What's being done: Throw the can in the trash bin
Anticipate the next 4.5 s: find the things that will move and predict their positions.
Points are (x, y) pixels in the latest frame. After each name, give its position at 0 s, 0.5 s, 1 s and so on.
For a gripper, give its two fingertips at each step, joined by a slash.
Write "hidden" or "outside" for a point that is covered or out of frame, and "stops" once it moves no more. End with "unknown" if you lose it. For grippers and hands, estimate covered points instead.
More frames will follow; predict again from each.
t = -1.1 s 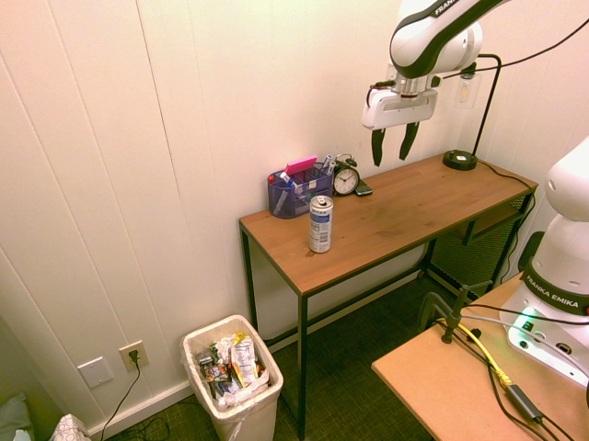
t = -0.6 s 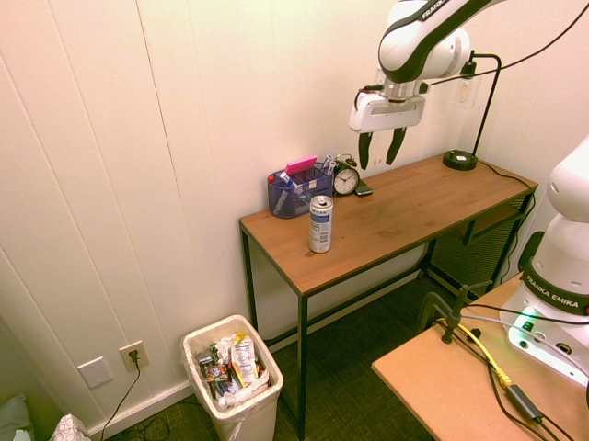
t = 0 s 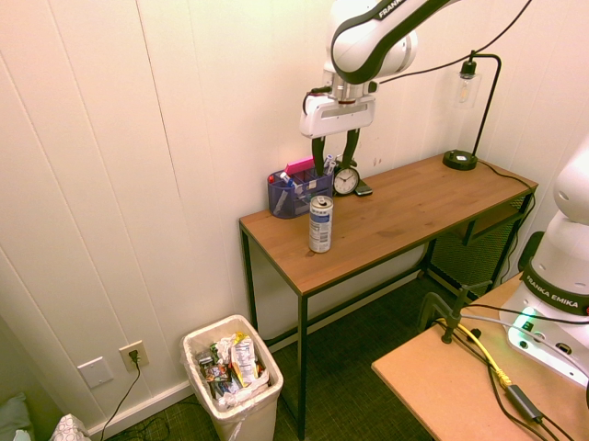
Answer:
white and blue drink can: (320, 224) (320, 224) (320, 224) (320, 224) (314, 220) (301, 213) (289, 206) (275, 254) (262, 312) (249, 365)
robot gripper: (320, 175)/(344, 169) (315, 199)/(339, 190) (310, 216)/(335, 205) (311, 218)/(335, 207) (304, 215)/(328, 204) (292, 209)/(314, 198) (280, 203)/(300, 192) (260, 204)/(282, 192) (239, 206)/(264, 194) (219, 208)/(247, 195)

